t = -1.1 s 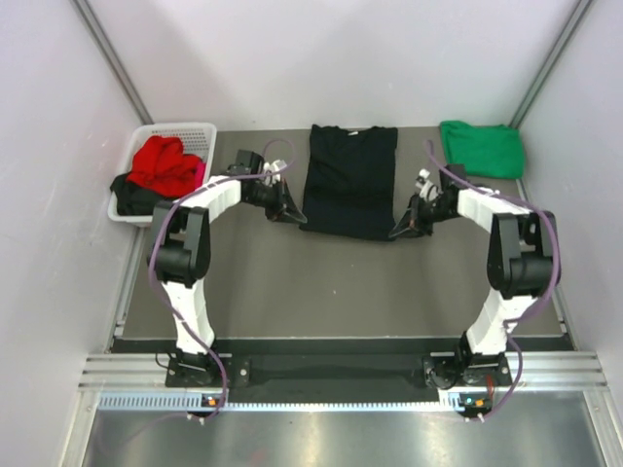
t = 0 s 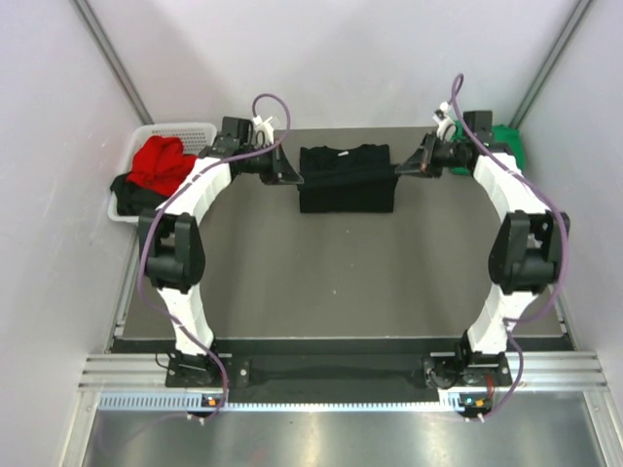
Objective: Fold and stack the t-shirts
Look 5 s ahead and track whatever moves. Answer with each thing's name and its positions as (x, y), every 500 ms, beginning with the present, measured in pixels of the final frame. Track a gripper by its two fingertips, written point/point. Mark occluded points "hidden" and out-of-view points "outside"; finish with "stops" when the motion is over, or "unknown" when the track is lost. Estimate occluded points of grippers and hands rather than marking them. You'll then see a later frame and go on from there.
black t-shirt: (347, 179) (346, 176) (344, 172) (344, 170) (344, 171) (354, 168) (413, 152) (452, 141) (465, 139) (472, 144) (478, 148)
robot's left gripper: (301, 181)/(301, 181) (301, 150)/(301, 150) (290, 137)/(308, 140) (294, 165)/(310, 168) (290, 177)/(307, 179) (286, 173)/(302, 177) (289, 168)/(305, 172) (306, 172)/(321, 178) (312, 174)/(327, 181) (313, 174)/(328, 182) (300, 169)/(317, 177)
robot's right gripper: (398, 171)/(398, 171) (382, 144)/(382, 144) (380, 138)/(393, 140) (381, 167)/(394, 169) (367, 169)/(375, 172) (379, 168)/(380, 168) (434, 139)/(435, 139) (474, 120)/(475, 120) (493, 120)/(494, 120) (497, 108)/(527, 100) (427, 135)/(461, 121)

